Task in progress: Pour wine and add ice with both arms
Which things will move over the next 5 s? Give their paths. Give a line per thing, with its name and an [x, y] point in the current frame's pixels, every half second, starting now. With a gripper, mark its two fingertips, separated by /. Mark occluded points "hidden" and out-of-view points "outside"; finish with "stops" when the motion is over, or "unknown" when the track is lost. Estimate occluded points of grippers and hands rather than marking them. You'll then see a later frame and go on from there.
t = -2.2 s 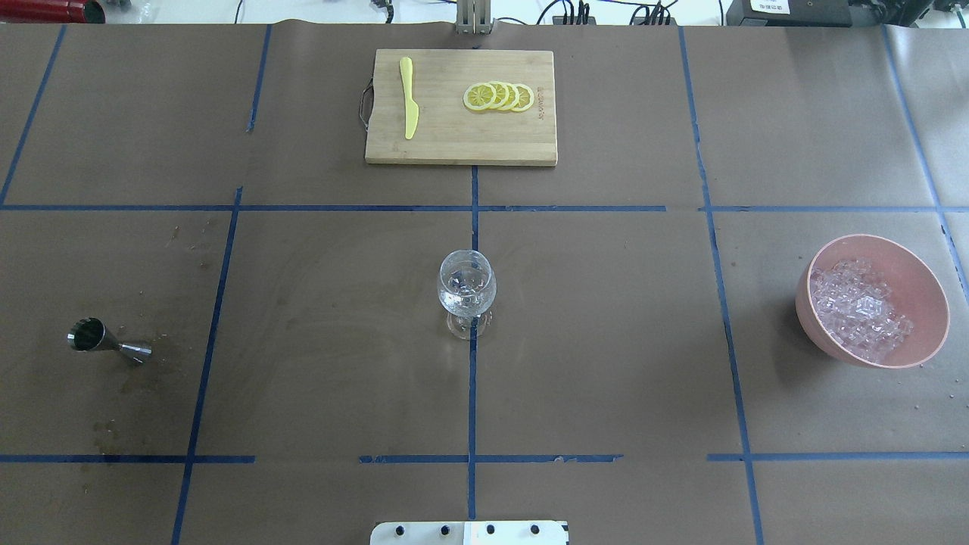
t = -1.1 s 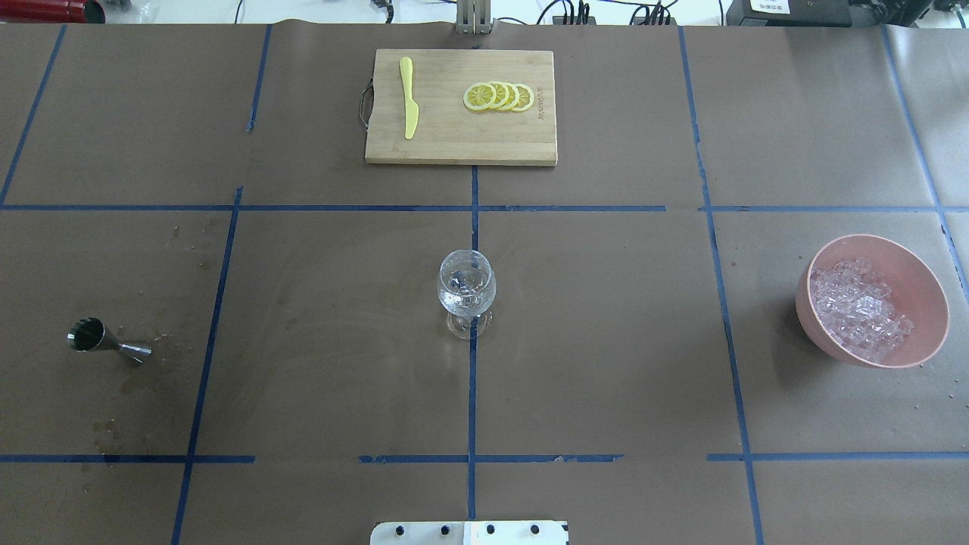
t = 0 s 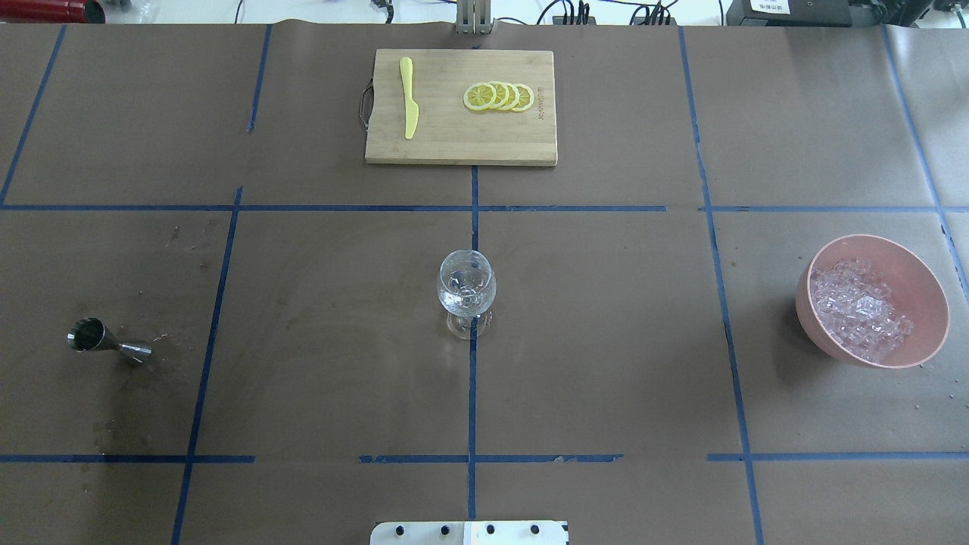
robot's left gripper: outside outside/[14, 315] outside/[37, 357] [28, 343]/[61, 388] [57, 354]/[93, 392] [75, 337]/[121, 364] [92, 337]/[141, 360] [92, 329]/[142, 348] [99, 325]/[136, 338] [110, 327]/[132, 335] [118, 330]/[130, 335]

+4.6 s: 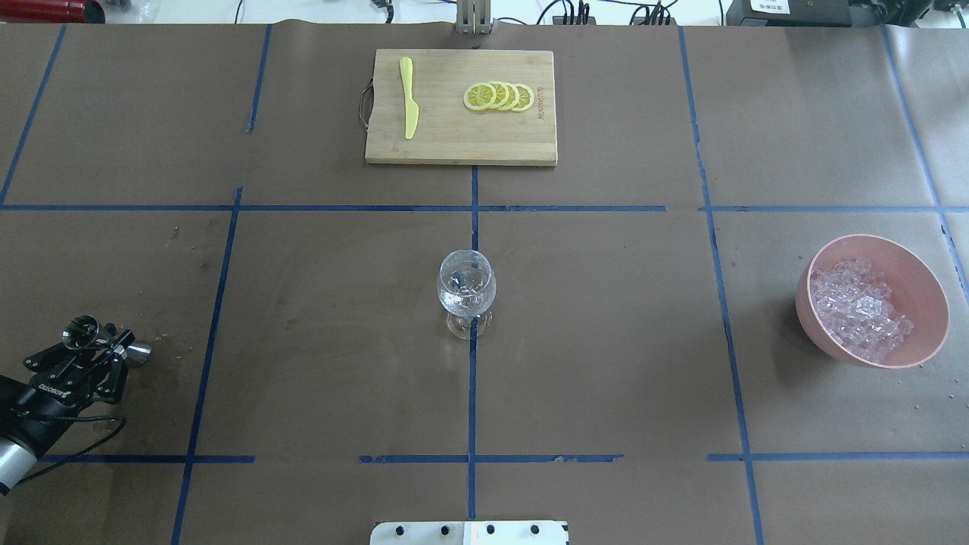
steel jigger: [106, 339] [109, 337] [135, 335] [202, 327] [273, 304] [336, 282] [357, 275] [387, 270] [410, 265] [422, 260] [418, 250]
robot's left gripper: [112, 328]/[132, 336] [119, 330]/[131, 335] [145, 328]/[157, 333] [216, 325]/[227, 331] [288, 294]/[301, 302] [352, 273]/[366, 281] [360, 270]/[374, 278] [386, 265]/[400, 274] [398, 252]/[411, 262] [406, 249]/[416, 259] [413, 237]/[421, 248]
robot's right gripper: outside outside outside [967, 190]/outside [966, 190]/outside [963, 190]/outside [959, 188]/outside [957, 189]/outside [954, 191]/outside stops

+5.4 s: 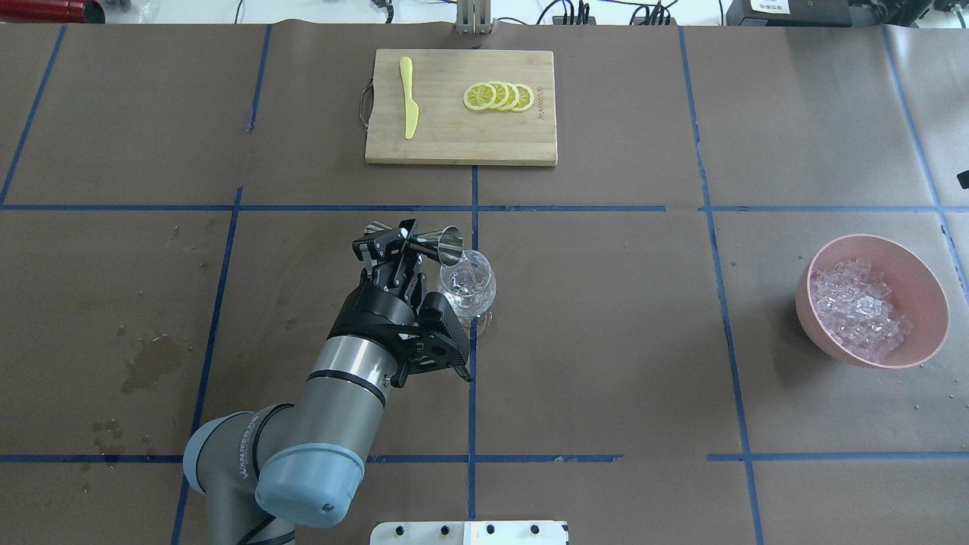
steel jigger: [415, 241] [409, 235] [407, 230] [407, 223] [376, 221] [255, 240] [134, 266] [40, 288] [60, 299] [79, 309] [106, 310]
robot's left gripper: [410, 227]/[416, 239] [408, 219]/[410, 231] [409, 217]/[407, 228] [412, 207]/[411, 219] [377, 202]/[385, 214] [246, 224]/[260, 234] [109, 251]/[125, 259] [50, 274]/[65, 282] [73, 294]/[85, 300] [96, 300]/[108, 306] [123, 301]/[134, 307]

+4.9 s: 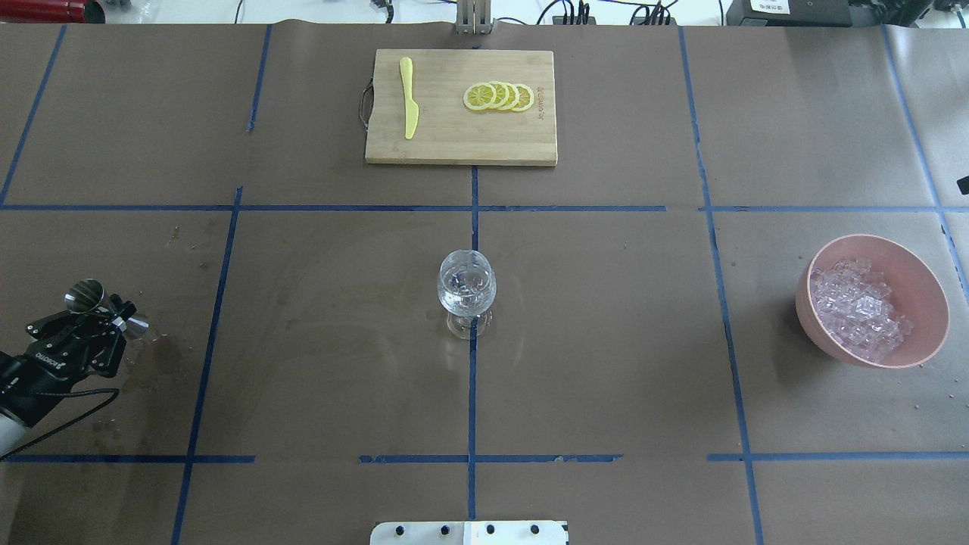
steel jigger: [104, 309] [113, 313] [119, 320] [125, 324] [129, 329] stops
robot's left gripper: [120, 300]/[131, 306] [128, 305]/[139, 311] [134, 312]/[145, 318] [140, 317]/[151, 323] [144, 319]/[155, 325] [137, 318]/[159, 330] [121, 319]/[166, 345] [120, 321]/[166, 347] [111, 333]/[155, 363] [49, 351]/[92, 389] outside/[10, 383]

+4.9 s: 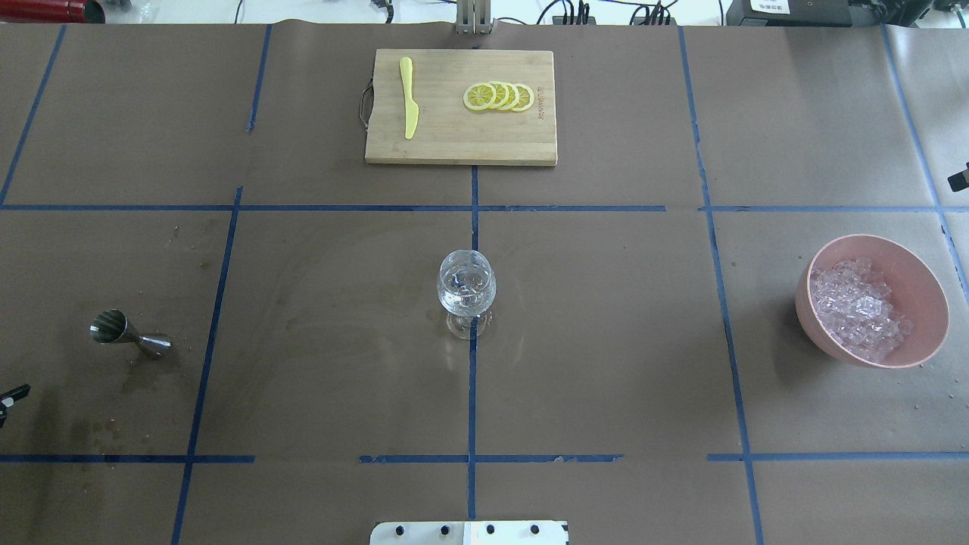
clear ice cube: [842, 294] [842, 294] [842, 294] [842, 294] [842, 294] [842, 294] [850, 295] [860, 297] [835, 271] [678, 237] [544, 244]
robot's left gripper: outside/[25, 388] outside outside outside outside outside stops
robot's right gripper: [937, 197]/outside [882, 206]/[932, 201] [824, 245]/[878, 250] [836, 289]/[889, 303] [818, 296]/[868, 312] [823, 296]/[871, 312] [830, 298]/[866, 310] [844, 301]/[862, 307] [836, 280]/[851, 285] [665, 220]/[680, 228] [483, 240]/[499, 250]

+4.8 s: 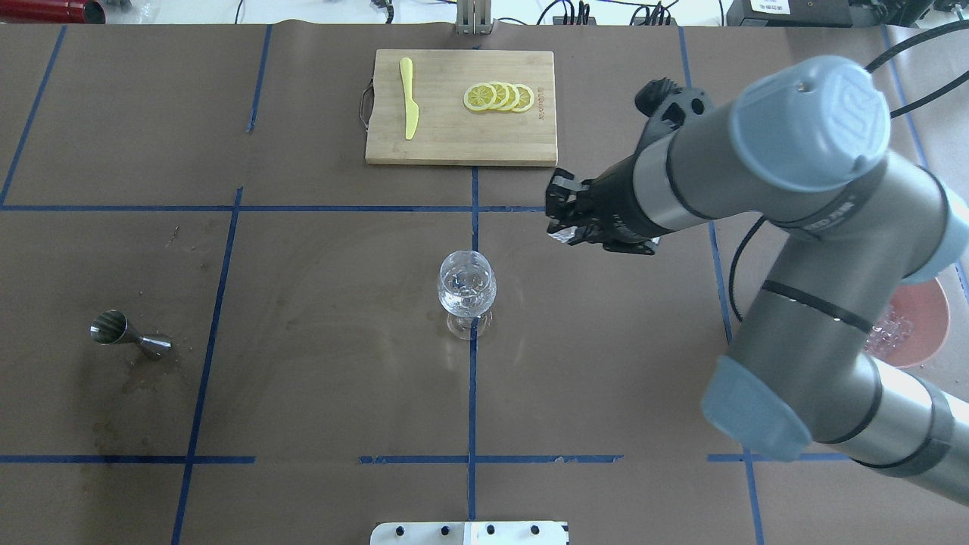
clear ice cube: [562, 235] [523, 254] [484, 274] [466, 283] stops
robot's right gripper: [552, 232]/[568, 241] [457, 245]/[473, 256] [439, 245]/[480, 270] [510, 220]/[563, 253] [692, 181]/[752, 201] [871, 153]/[936, 149] outside outside outside outside outside

